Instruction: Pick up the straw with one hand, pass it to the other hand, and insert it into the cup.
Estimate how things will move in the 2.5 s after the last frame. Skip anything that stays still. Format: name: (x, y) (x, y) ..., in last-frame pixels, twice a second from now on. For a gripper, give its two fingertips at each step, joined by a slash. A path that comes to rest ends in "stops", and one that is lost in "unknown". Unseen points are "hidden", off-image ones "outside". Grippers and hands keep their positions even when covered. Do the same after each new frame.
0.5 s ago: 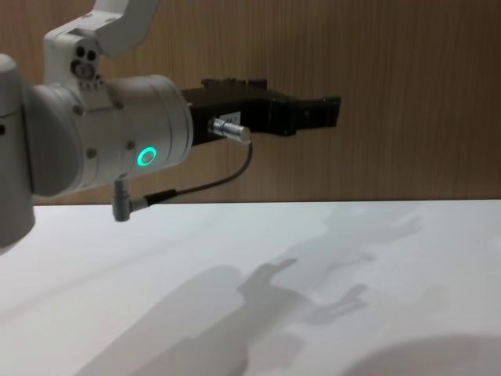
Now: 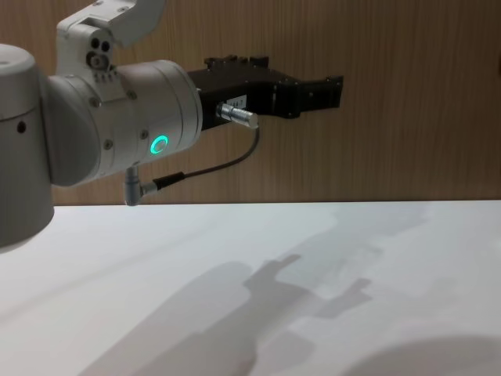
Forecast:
right gripper: outside (470, 80)/(499, 63) (446, 89)/(499, 70) (437, 93)/(499, 74) (434, 95)/(499, 76) (433, 96)/(499, 77)

